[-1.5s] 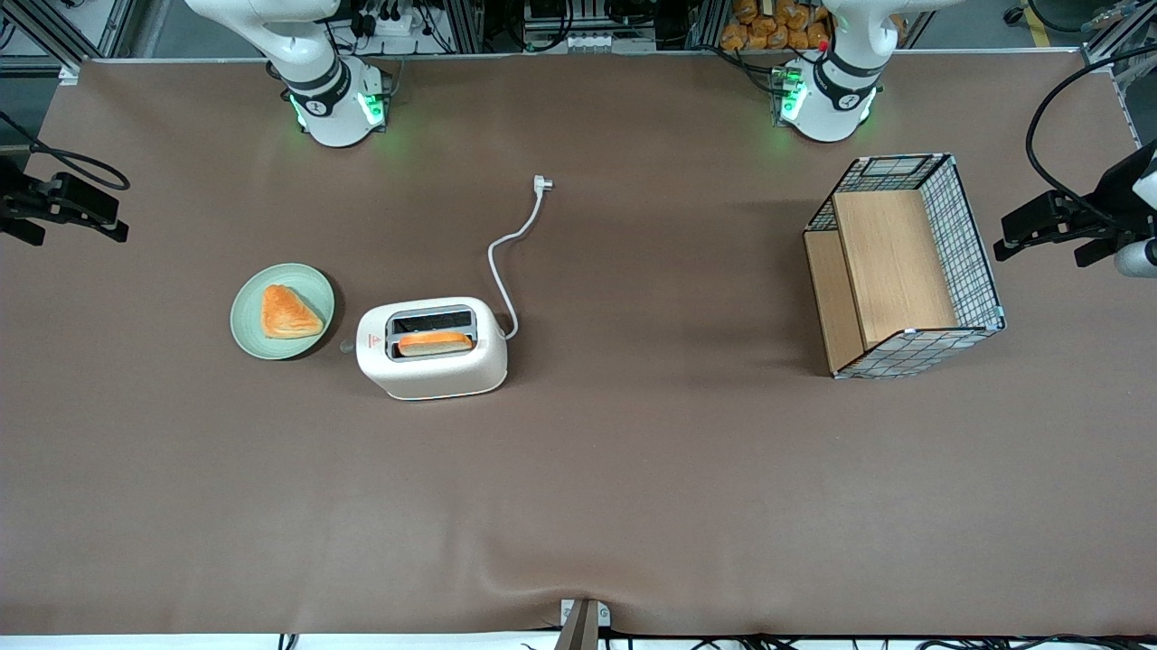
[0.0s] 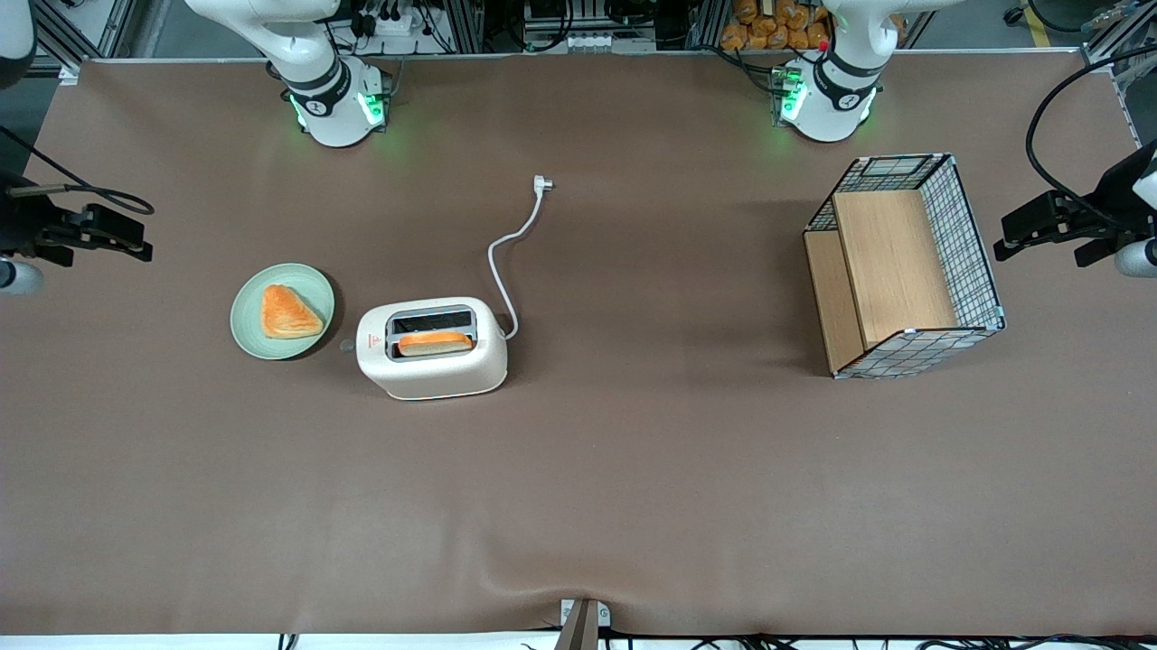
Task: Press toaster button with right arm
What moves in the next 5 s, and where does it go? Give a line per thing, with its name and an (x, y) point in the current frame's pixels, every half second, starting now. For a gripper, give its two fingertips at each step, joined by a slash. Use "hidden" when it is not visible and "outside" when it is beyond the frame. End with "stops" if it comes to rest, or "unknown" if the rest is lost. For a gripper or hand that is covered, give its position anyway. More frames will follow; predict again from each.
gripper: (77, 260)/(149, 254) (149, 272)/(192, 267) (229, 292)/(230, 292) (290, 325)/(290, 325) (329, 337)/(330, 337) (341, 338)/(341, 338) (343, 338)/(343, 338) (345, 339)/(345, 339) (348, 341)/(348, 341) stops

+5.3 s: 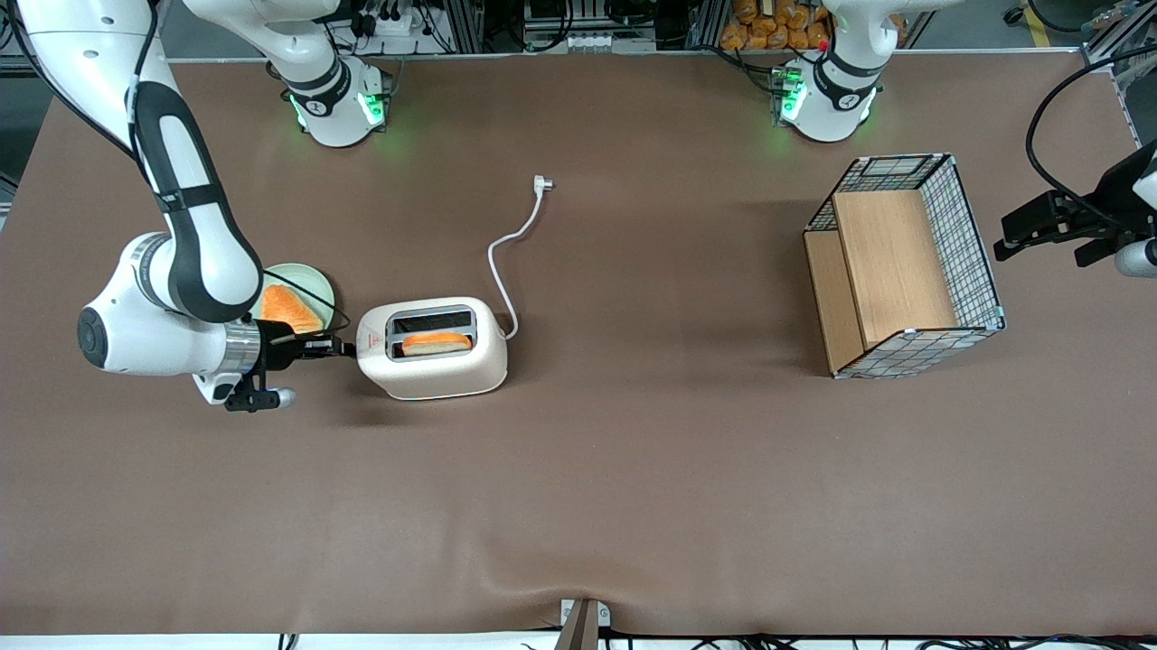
gripper: (352, 349)/(352, 349) (353, 353)/(353, 353) (355, 354)/(355, 354) (357, 357)/(358, 357) (358, 357)/(358, 357) (358, 358)/(358, 358) (358, 358)/(358, 358) (358, 358)/(358, 358) (358, 358)/(358, 358) (356, 360)/(356, 360) (341, 370)/(345, 369)

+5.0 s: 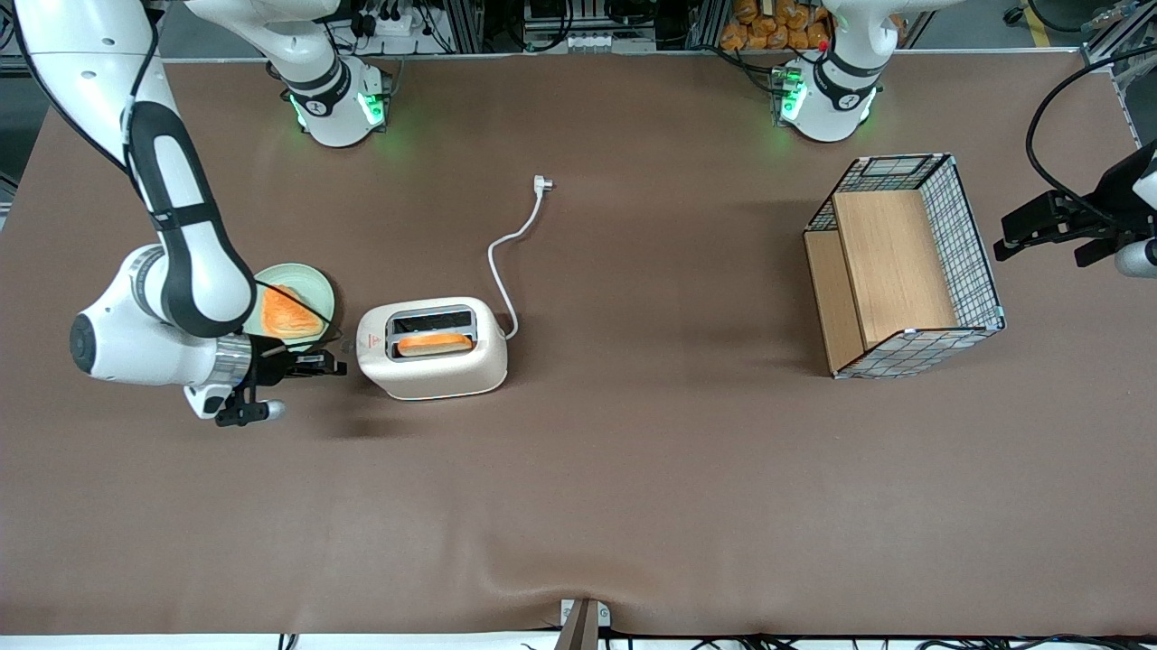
gripper: (344, 369)/(346, 369) (312, 380)/(340, 372) (245, 396)/(287, 380) (180, 387)/(230, 371) (101, 295)/(162, 297) (49, 236)/(122, 241) stops

